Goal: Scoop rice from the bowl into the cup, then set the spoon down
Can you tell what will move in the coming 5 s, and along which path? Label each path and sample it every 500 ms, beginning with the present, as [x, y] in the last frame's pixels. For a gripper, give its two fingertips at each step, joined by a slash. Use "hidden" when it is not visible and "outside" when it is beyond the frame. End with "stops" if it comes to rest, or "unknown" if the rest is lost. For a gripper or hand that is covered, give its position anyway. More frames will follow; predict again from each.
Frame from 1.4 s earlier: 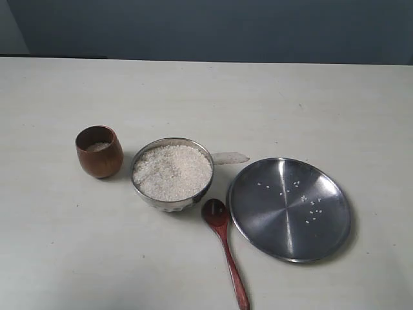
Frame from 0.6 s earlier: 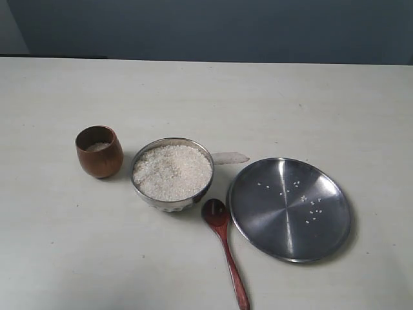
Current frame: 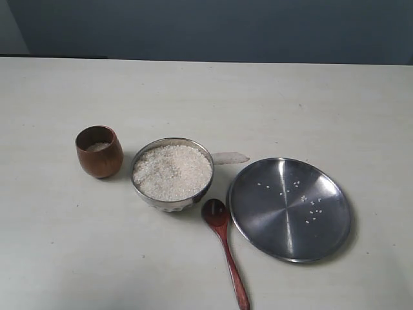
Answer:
robot's left gripper: outside outside outside outside outside outside [17, 162]/[17, 162] [26, 179]/[26, 179] [25, 186]/[26, 186] stops
robot's right gripper: outside outside outside outside outside outside [286, 154]/[286, 153] [225, 229]/[225, 229] [239, 264]/[239, 264] [217, 291]/[240, 278] [223, 296]/[247, 284]

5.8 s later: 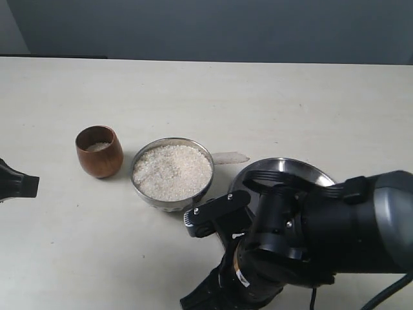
red wooden spoon: hidden [226, 251] [261, 227] [268, 177] hidden hidden [365, 176] [370, 185] [366, 188] [363, 189] [359, 187]
robot's left gripper: [23, 187]/[24, 187] [22, 187]/[23, 187] [22, 188]/[22, 188] [27, 199]/[27, 199] [26, 199]/[27, 199] [25, 199]/[25, 199] [25, 203]/[25, 203] [24, 200]/[25, 200] stops
robot's right gripper: [220, 302]/[244, 290] [228, 305]/[240, 299] [285, 268]/[296, 258] [343, 215]/[348, 201] [255, 163]/[257, 150] [263, 168]/[269, 157] [368, 206]/[380, 203] [372, 229]/[383, 227] [366, 225]/[391, 223] [357, 222]/[377, 224] [373, 223]/[373, 223]

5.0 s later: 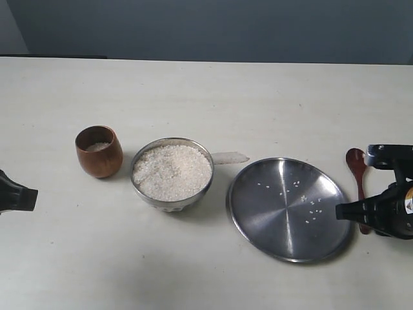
red wooden spoon: [359, 187] [359, 187] [359, 188] [359, 188] [370, 176] [378, 121] hidden hidden hidden hidden hidden
robot's right gripper: [373, 223]/[373, 223] [377, 206]/[377, 206] [359, 210]/[385, 209] [354, 217]/[379, 217] [368, 220]/[380, 221] [379, 153]/[391, 149] [298, 142]/[302, 129] [246, 146]/[246, 132] [244, 155]/[244, 143] [239, 170]/[238, 158] [225, 180]/[226, 167]

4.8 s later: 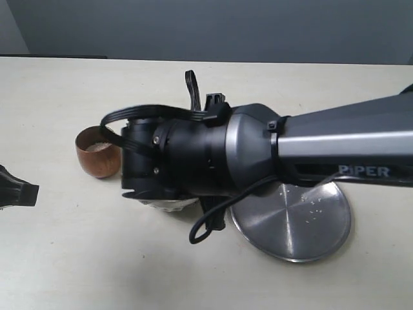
red wooden spoon: hidden hidden [210, 171] [213, 173] [212, 168] [173, 141] [141, 123] hidden hidden hidden hidden
robot's left gripper: [25, 195]/[25, 195] [25, 195]/[25, 195] [25, 195]/[25, 195] [25, 195]/[25, 195] [25, 195]/[25, 195] [19, 178]/[19, 178] [16, 165]/[16, 165] stops
robot's right gripper: [233, 172]/[232, 159] [230, 185]/[232, 173] [237, 189]/[241, 176] [237, 194]/[242, 182] [235, 190]/[242, 178] [191, 164]/[199, 154] [162, 145]/[169, 136] [156, 150]/[160, 139] [156, 145]/[159, 133] [150, 147]/[153, 135] [158, 145]/[160, 133]

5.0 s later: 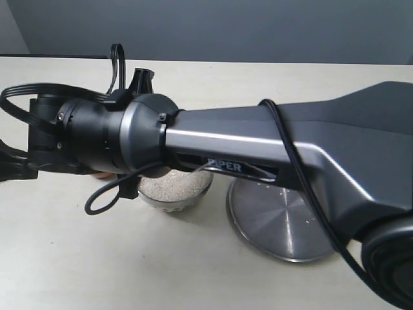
red wooden spoon: hidden hidden hidden hidden hidden hidden [296, 149] [290, 175] [284, 200] stops
robot's right gripper: [158, 145]/[160, 133] [161, 144]/[162, 132] [159, 145]/[160, 132] [158, 141]/[159, 129] [156, 147]/[156, 135] [180, 120]/[188, 110] [309, 173]/[320, 166] [304, 231]/[315, 225] [293, 231]/[304, 227] [286, 230]/[307, 222] [295, 196]/[318, 187]

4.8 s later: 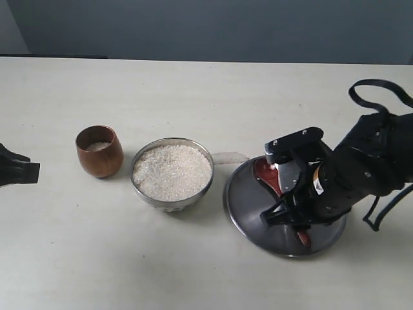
robot's left gripper: [19, 169]/[19, 169] [13, 162]/[13, 162] outside outside outside outside outside outside outside stops
robot's right gripper: [286, 223]/[311, 213] [326, 160]/[326, 160] [410, 133]/[410, 133] outside outside outside stops

